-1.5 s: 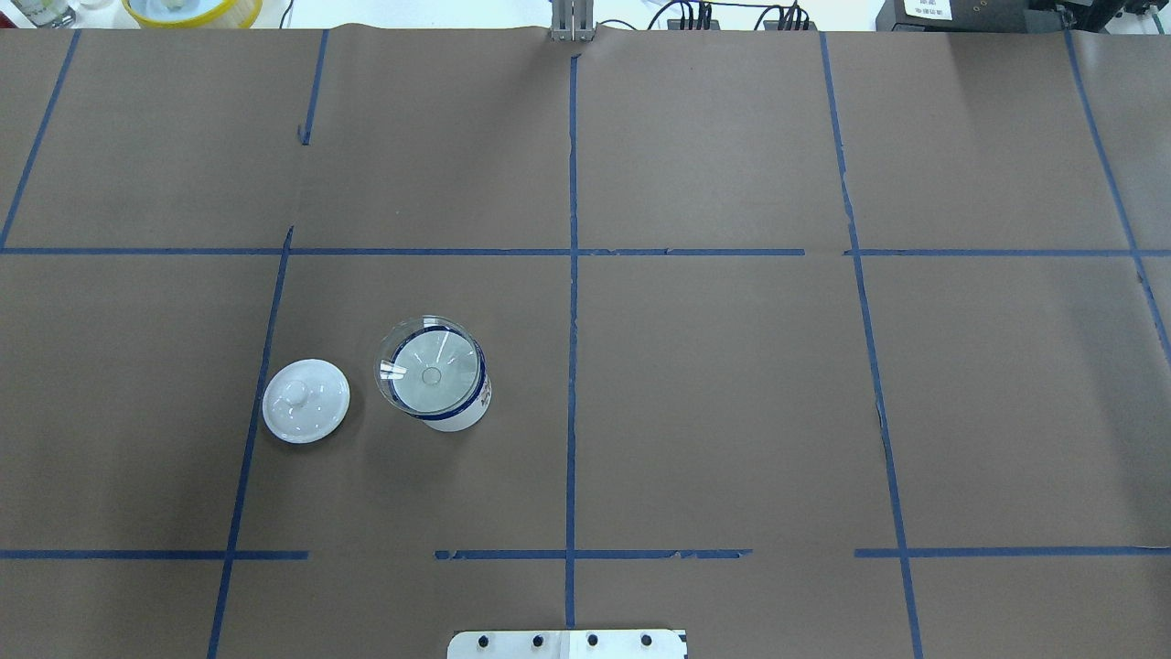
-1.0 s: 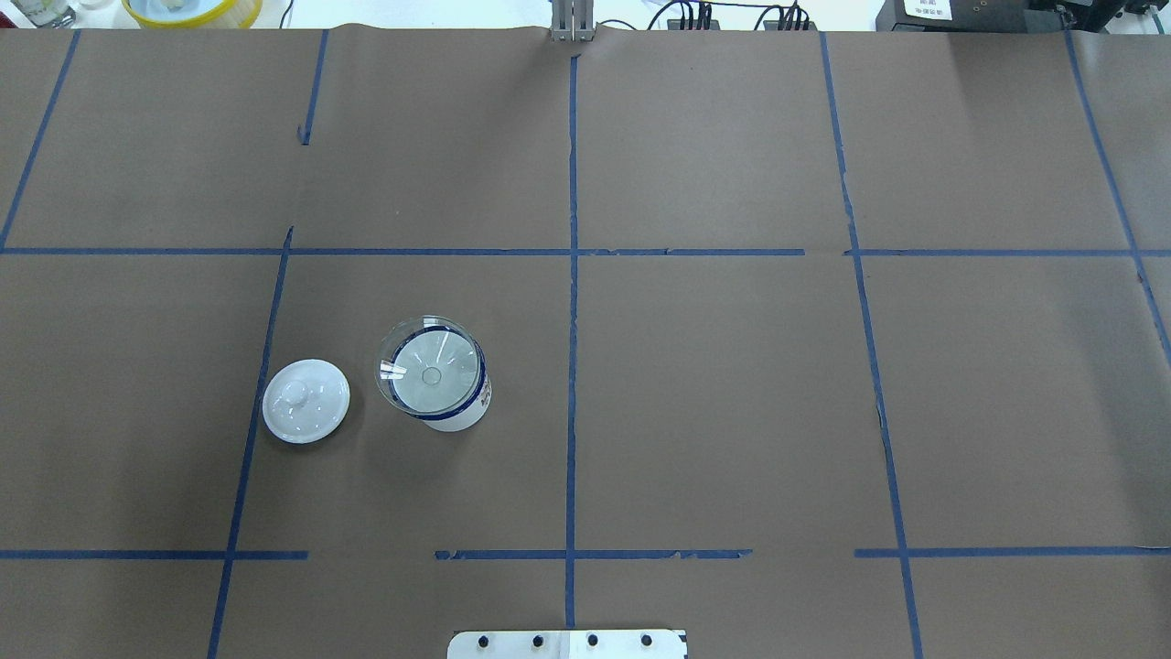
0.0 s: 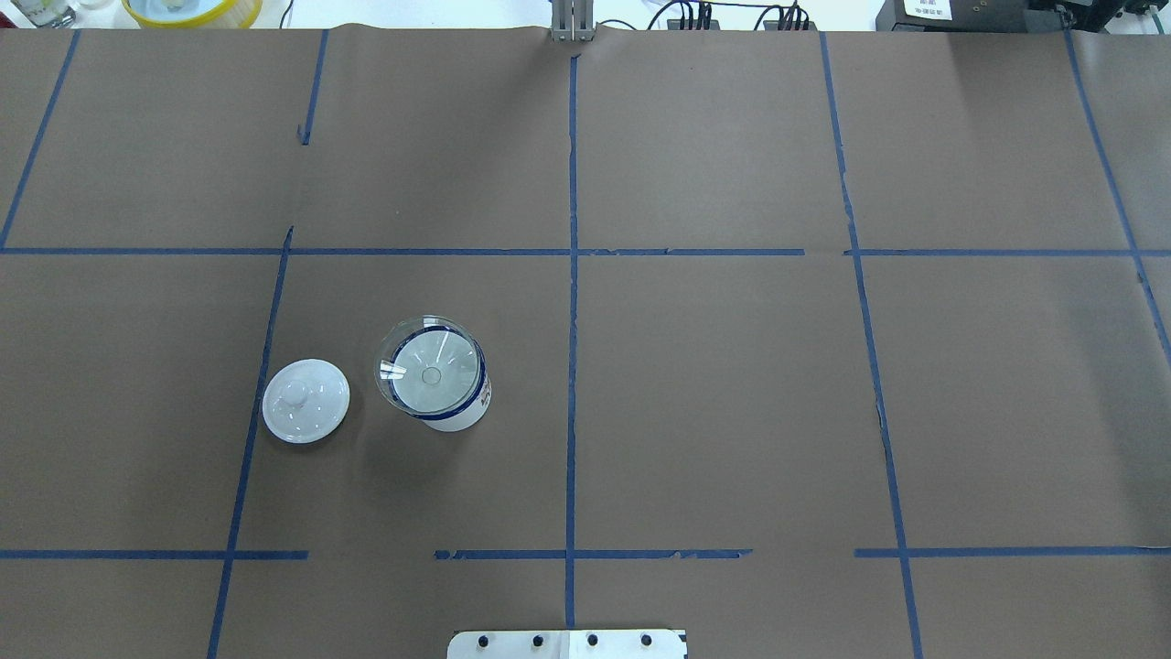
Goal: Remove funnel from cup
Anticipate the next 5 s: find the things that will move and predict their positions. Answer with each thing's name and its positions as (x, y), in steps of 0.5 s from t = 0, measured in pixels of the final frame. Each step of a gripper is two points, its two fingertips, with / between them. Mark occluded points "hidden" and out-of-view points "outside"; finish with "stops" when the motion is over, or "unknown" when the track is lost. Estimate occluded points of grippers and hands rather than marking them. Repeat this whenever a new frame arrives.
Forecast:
robot's left gripper: outside (49, 124)/(125, 111) (292, 217)/(368, 196) (406, 289)/(483, 267) (436, 339)/(509, 323) (453, 363)/(502, 354) (460, 375)/(498, 368) (460, 375)/(493, 370) (458, 372)/(487, 368) (470, 367)/(478, 366) (468, 361)/(476, 360)

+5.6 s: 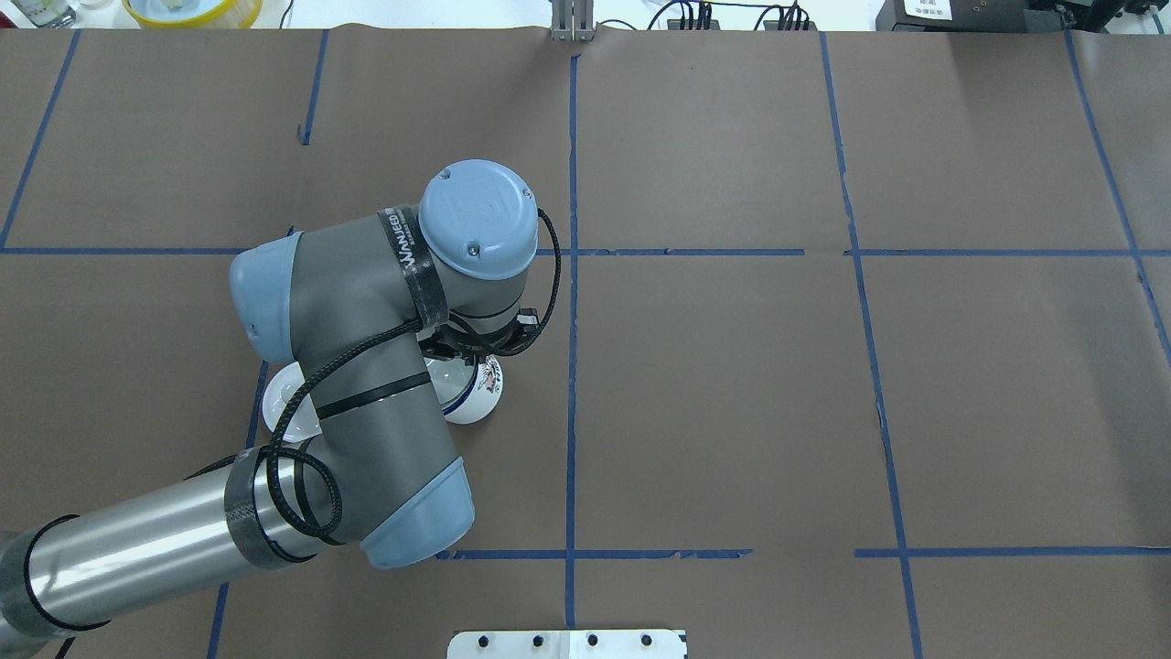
clear glass funnel: (424, 359) (423, 360) (423, 361) (431, 364) (428, 364) (418, 347) (405, 282) (397, 169) (377, 95) (352, 91) (354, 120)
robot's left gripper: (469, 358)/(477, 357) (467, 361)/(476, 359) (465, 362)/(479, 360) (458, 363)/(480, 359) (460, 362)/(479, 359) (468, 353)/(471, 352) (447, 268)/(451, 267) (430, 132)/(432, 129) (384, 31)/(385, 27) (351, 51)/(351, 48) (357, 85)/(358, 81)

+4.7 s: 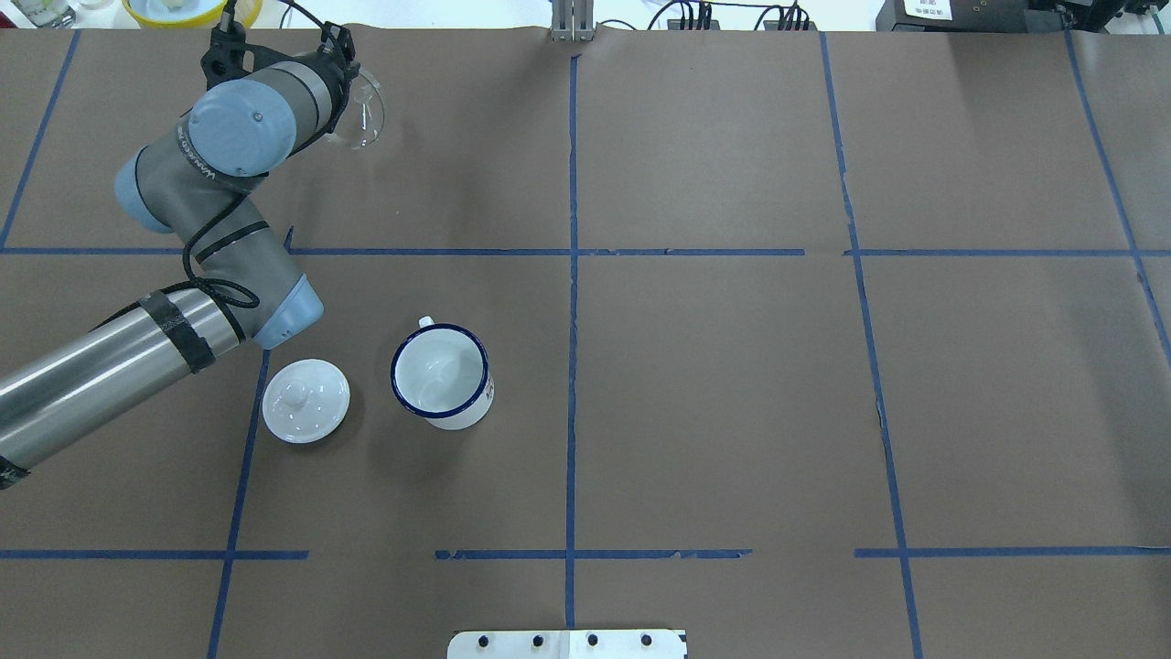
robot's left gripper: (352, 71)/(353, 68) (359, 94)/(361, 88) (360, 108)/(380, 58) (351, 117)/(390, 61) (267, 175)/(339, 140) (248, 308)/(331, 285) (269, 380)/(345, 363) (249, 392)/(320, 377) (259, 399)/(329, 386) (269, 406)/(337, 394) (287, 407)/(319, 401)

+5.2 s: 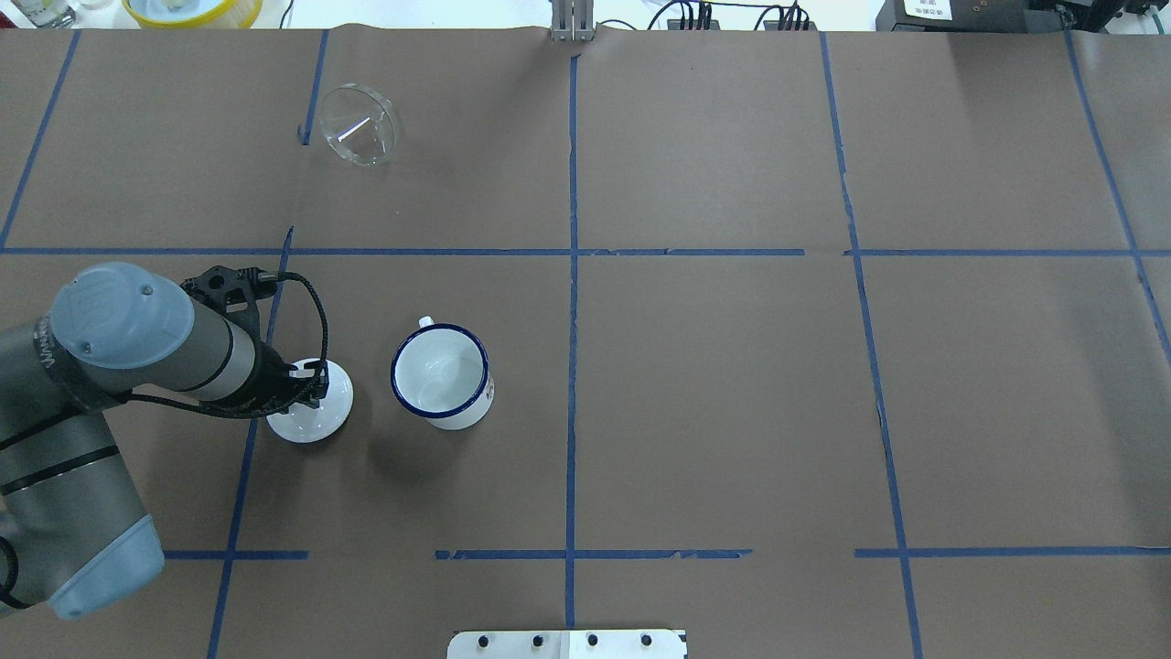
white round lid: (309, 399) (312, 389) (331, 359) (412, 325) (432, 330) (436, 348) (438, 366) stops
robot's left gripper: (289, 406)/(315, 402) (289, 398)/(315, 393) (309, 367)/(337, 360) (394, 331)/(424, 322) (419, 334)/(447, 325) (421, 349)/(449, 340) (420, 369)/(448, 360) (420, 371)/(448, 362) (421, 371)/(449, 362) (421, 371)/(450, 362) (400, 368)/(463, 349)

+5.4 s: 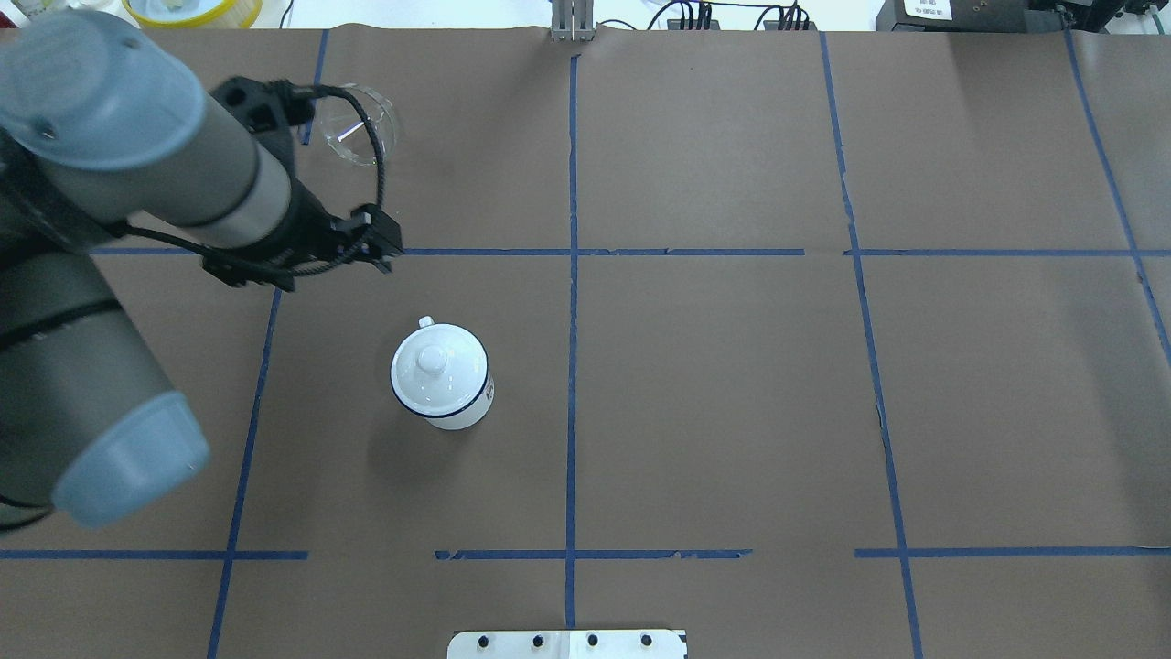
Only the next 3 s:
robot's left gripper: (299, 286)/(387, 269) outside/(51, 167) outside outside outside outside outside

